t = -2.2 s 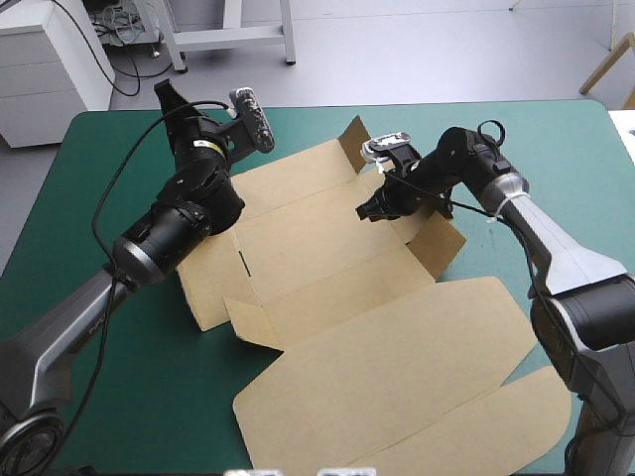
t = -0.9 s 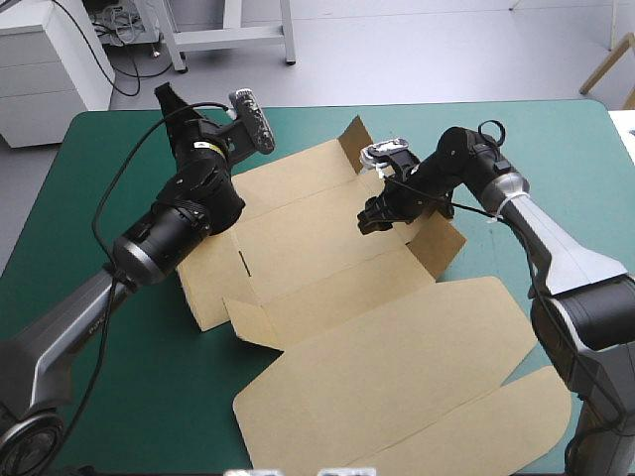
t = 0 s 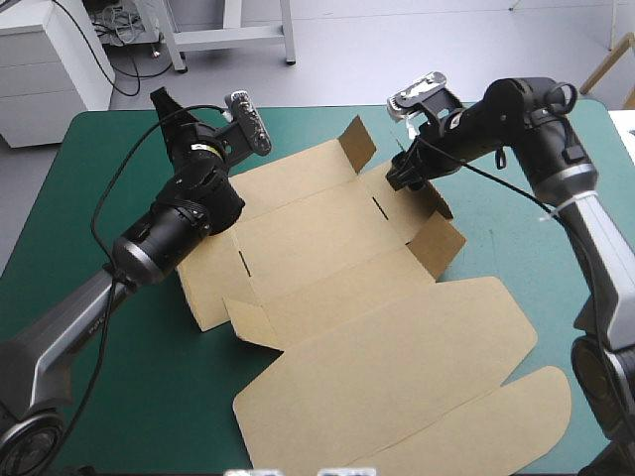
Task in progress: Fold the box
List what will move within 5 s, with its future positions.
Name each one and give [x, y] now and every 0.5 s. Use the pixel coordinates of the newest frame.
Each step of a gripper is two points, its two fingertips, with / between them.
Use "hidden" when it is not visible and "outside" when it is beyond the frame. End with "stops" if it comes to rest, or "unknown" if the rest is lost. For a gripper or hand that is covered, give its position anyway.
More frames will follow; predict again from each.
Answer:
brown cardboard box: [365, 313] [365, 313] [365, 313] [365, 313] [365, 313] [366, 314] [366, 314] [383, 304] [380, 294] [370, 284] [349, 283]
left gripper: [224, 221]/[192, 183] [224, 221]/[192, 183] [224, 221]/[192, 183] [224, 221]/[192, 183] [224, 221]/[192, 183] [224, 221]/[192, 183] [224, 221]/[192, 183] [230, 232]/[195, 193] [233, 228]/[182, 184] [167, 219]/[116, 191] [127, 238]/[75, 214]
right gripper: [399, 184]/[416, 186] [457, 153]/[478, 161] [452, 176]/[469, 181] [446, 200]/[459, 202] [439, 220]/[449, 220] [432, 221]/[440, 232] [426, 223]/[432, 244] [426, 212]/[434, 221] [416, 198]/[420, 203] [411, 187]/[413, 191] [377, 186]/[378, 190]

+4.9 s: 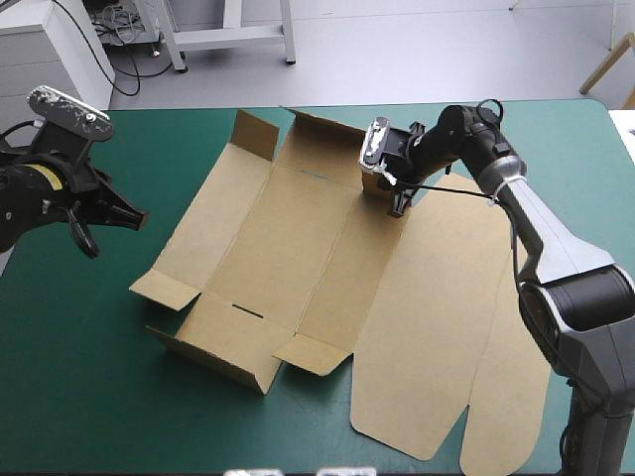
brown cardboard box: [352, 282] [336, 287] [330, 290] [330, 294] [332, 301] stops
left gripper: [130, 226]/[77, 203] [113, 285]/[67, 259] [108, 305]/[62, 279] [109, 305]/[63, 278] [120, 299]/[76, 273] [153, 283]/[114, 260] [185, 267]/[152, 247] [158, 259]/[133, 251] [107, 254]/[92, 261] [94, 254]/[74, 271] [117, 259]/[80, 279]
right gripper: [383, 184]/[385, 188] [350, 192]/[351, 197] [336, 196]/[337, 201] [332, 199]/[333, 205] [352, 197]/[356, 203] [413, 177]/[427, 183] [473, 157]/[499, 163] [492, 181]/[521, 186] [494, 224]/[521, 226] [495, 243]/[522, 244] [495, 241]/[522, 242]

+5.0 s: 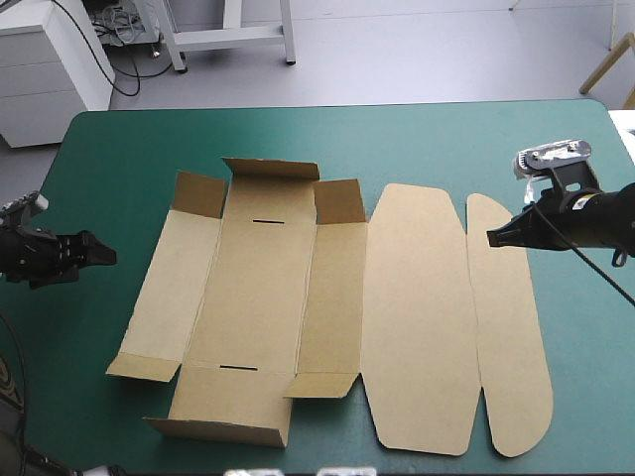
brown cardboard box: [332, 301] [332, 301] [332, 301] [332, 301] [334, 301] [337, 301] [341, 301] [344, 301] [361, 282] [342, 286] [335, 306]
left gripper: [116, 258]/[79, 278] [132, 277]/[98, 297] [158, 288]/[125, 304] [181, 294]/[166, 303] [190, 296]/[186, 300] [200, 295]/[196, 298] [198, 290]/[194, 293] [197, 285]/[192, 288] [219, 233]/[214, 235] [245, 193]/[242, 189] [263, 194]/[261, 188]
right gripper: [495, 241]/[522, 242] [495, 239]/[522, 240] [495, 236]/[522, 237] [494, 234]/[521, 235] [493, 231]/[519, 232] [492, 228]/[519, 228] [492, 228]/[518, 228] [491, 227]/[518, 227] [499, 222]/[522, 196] [507, 225]/[531, 186] [510, 231]/[534, 193]

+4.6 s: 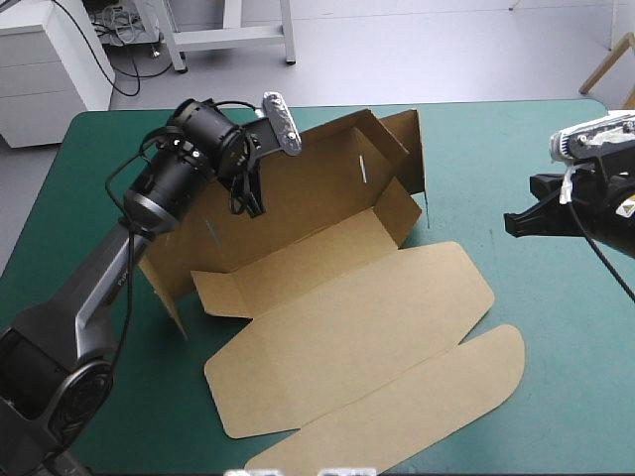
brown cardboard box: [336, 289] [334, 310] [329, 326] [326, 330] [326, 330] [326, 331] [326, 331] [326, 331] [323, 332] stops
left gripper: [251, 185]/[248, 179] [266, 196]/[265, 190] [272, 204]/[272, 198] stops
right gripper: [509, 226]/[533, 185] [510, 232]/[534, 195] [510, 234]/[535, 199] [509, 232]/[534, 198] [499, 209]/[523, 185] [481, 170]/[502, 165] [464, 142]/[481, 152] [445, 181]/[454, 184] [450, 213]/[457, 218] [431, 249]/[439, 255] [418, 268]/[420, 256]

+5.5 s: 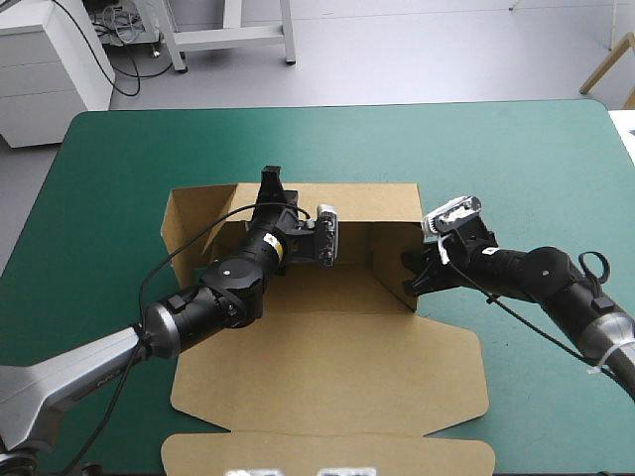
brown cardboard box: [319, 332] [322, 333] [336, 341] [337, 343] [337, 343] [346, 342] [364, 332] [373, 314] [377, 307] [375, 302] [375, 302]
left gripper: [276, 206]/[276, 199] [278, 211]/[278, 200] [320, 261]/[324, 209] [347, 291]/[356, 223] [310, 267]/[293, 201] [219, 227]/[174, 183] [168, 224]/[122, 194] [161, 223]/[114, 193] [162, 217]/[115, 188] stops
right gripper: [406, 287]/[402, 258] [406, 278]/[409, 251] [407, 264]/[413, 248] [407, 263]/[413, 248] [407, 263]/[413, 248] [412, 260]/[418, 245] [426, 246]/[434, 236] [430, 217]/[441, 216] [417, 189]/[431, 192] [413, 184]/[429, 189] [415, 191]/[433, 193]

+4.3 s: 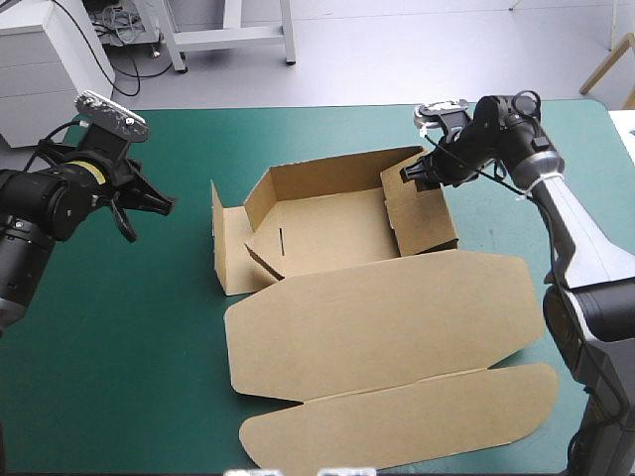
brown cardboard box: [375, 302] [375, 302] [375, 302] [375, 301] [377, 302] [394, 293] [410, 276] [408, 262] [405, 250] [400, 241] [396, 231]
left gripper: [162, 213]/[115, 184] [162, 213]/[115, 184] [162, 213]/[115, 184] [163, 213]/[117, 185] [168, 215]/[121, 187] [160, 214]/[120, 191] [164, 210]/[139, 196] [199, 204]/[188, 201] [230, 194]/[226, 198] [255, 180]/[252, 185] [280, 166]/[278, 173]
right gripper: [413, 181]/[428, 187] [414, 188]/[432, 191] [416, 195]/[435, 195] [416, 202]/[439, 199] [419, 205]/[438, 201] [444, 192]/[456, 189] [470, 169]/[481, 167] [472, 154]/[484, 152] [468, 143]/[480, 141] [457, 139]/[469, 137] [446, 134]/[458, 132]

